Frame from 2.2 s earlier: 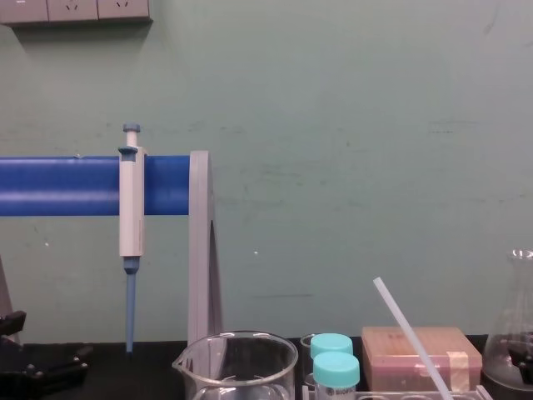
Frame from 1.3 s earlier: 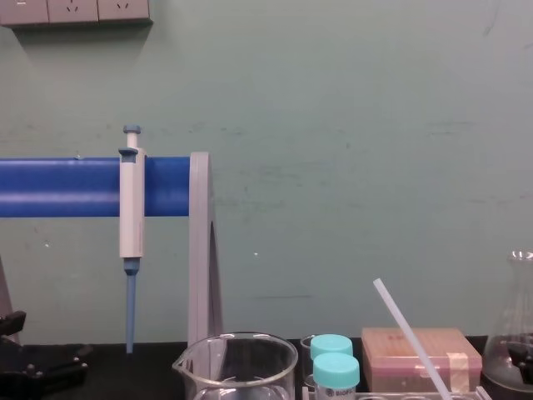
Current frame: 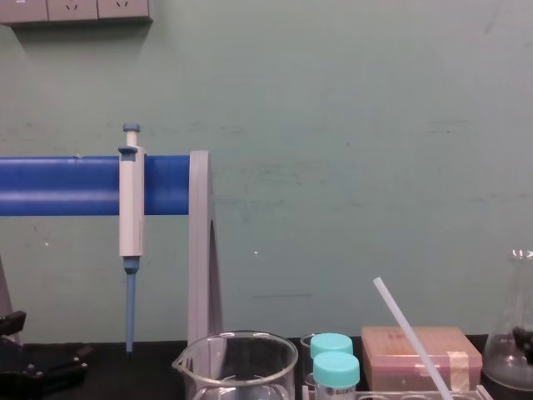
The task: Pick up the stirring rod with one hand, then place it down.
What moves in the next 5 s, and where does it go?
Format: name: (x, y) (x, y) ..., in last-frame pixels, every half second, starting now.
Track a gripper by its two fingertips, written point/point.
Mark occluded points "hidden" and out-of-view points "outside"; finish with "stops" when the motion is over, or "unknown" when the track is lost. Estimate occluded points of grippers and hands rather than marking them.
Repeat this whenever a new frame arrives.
white plastic stirring rod: (439, 381) (439, 381) (439, 381) (439, 381) (439, 381) (439, 381) (439, 379) (437, 372) (441, 354) (451, 319) (462, 285)
right black gripper: (529, 352)/(516, 335) (472, 318)/(492, 301) (426, 308)/(464, 287) (395, 334)/(432, 305) (372, 353)/(405, 321) (378, 347)/(400, 324) (383, 340)/(396, 326) (387, 329)/(395, 320) (396, 306)/(401, 301) (413, 265)/(418, 261) (430, 225)/(435, 221)

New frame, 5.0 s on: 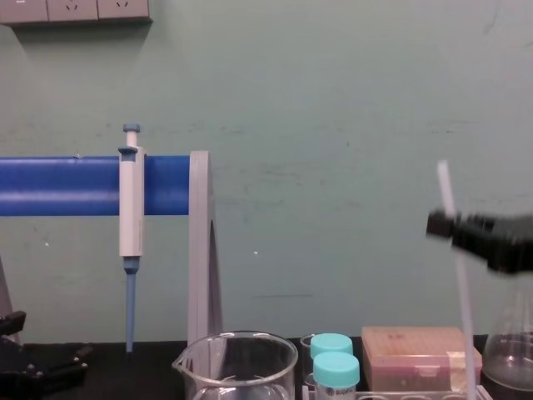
white plastic stirring rod: (462, 285) (462, 253) (462, 222) (461, 202) (461, 199) (461, 196) (462, 191) (462, 186) (462, 193) (468, 221) (474, 275)
right black gripper: (430, 225)/(435, 221) (432, 196)/(437, 192) (434, 167)/(439, 164) (435, 149)/(440, 146) (434, 146)/(440, 143) (434, 143)/(440, 140) (435, 137)/(441, 134) (436, 132)/(442, 129) (436, 136)/(441, 133) (440, 159)/(445, 156) (442, 211)/(446, 207)

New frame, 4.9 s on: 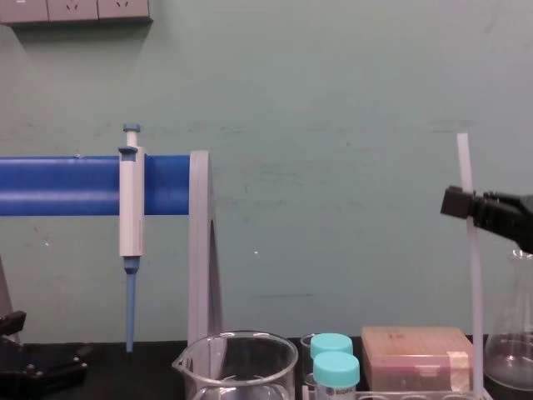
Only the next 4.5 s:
white plastic stirring rod: (476, 266) (469, 312) (462, 352) (463, 363) (463, 372) (462, 374) (447, 378) (441, 380) stops
right black gripper: (444, 201)/(448, 198) (436, 249)/(440, 246) (428, 292)/(432, 288) (427, 304)/(431, 299) (425, 314)/(430, 308) (425, 316)/(430, 310) (414, 320)/(431, 304) (446, 332)/(457, 316) (506, 348)/(500, 340) (518, 348)/(508, 341)

